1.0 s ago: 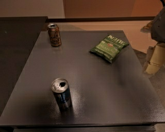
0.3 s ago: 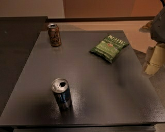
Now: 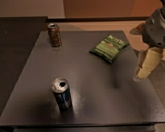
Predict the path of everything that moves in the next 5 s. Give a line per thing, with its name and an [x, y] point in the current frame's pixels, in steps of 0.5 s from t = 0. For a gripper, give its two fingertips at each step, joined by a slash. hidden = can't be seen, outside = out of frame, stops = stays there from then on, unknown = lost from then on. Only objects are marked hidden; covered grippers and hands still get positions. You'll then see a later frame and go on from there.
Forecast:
blue and silver Red Bull can: [62, 94] [62, 94] [62, 94] [62, 94] [62, 94] [62, 94] [62, 94] [61, 93] [62, 83] [64, 66] [66, 49]
robot gripper: [137, 80]/[130, 32] [115, 90]/[106, 39] [93, 104]/[80, 51] [80, 114]/[65, 58] [75, 116]/[61, 61] [71, 116]/[58, 64] [67, 114]/[55, 69] [60, 103]/[53, 77] [59, 89]/[54, 70] [60, 68]/[58, 52] [61, 48]/[60, 36]

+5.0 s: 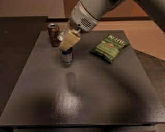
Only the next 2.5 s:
blue and silver Red Bull can: [66, 49] [61, 43] [57, 38] [58, 40] [59, 42] [60, 44]
robot gripper: [61, 48]/[60, 36] [54, 40]/[55, 31] [50, 35]/[52, 27] [51, 36]/[52, 29] [52, 38]/[53, 32] [52, 40]/[54, 34]

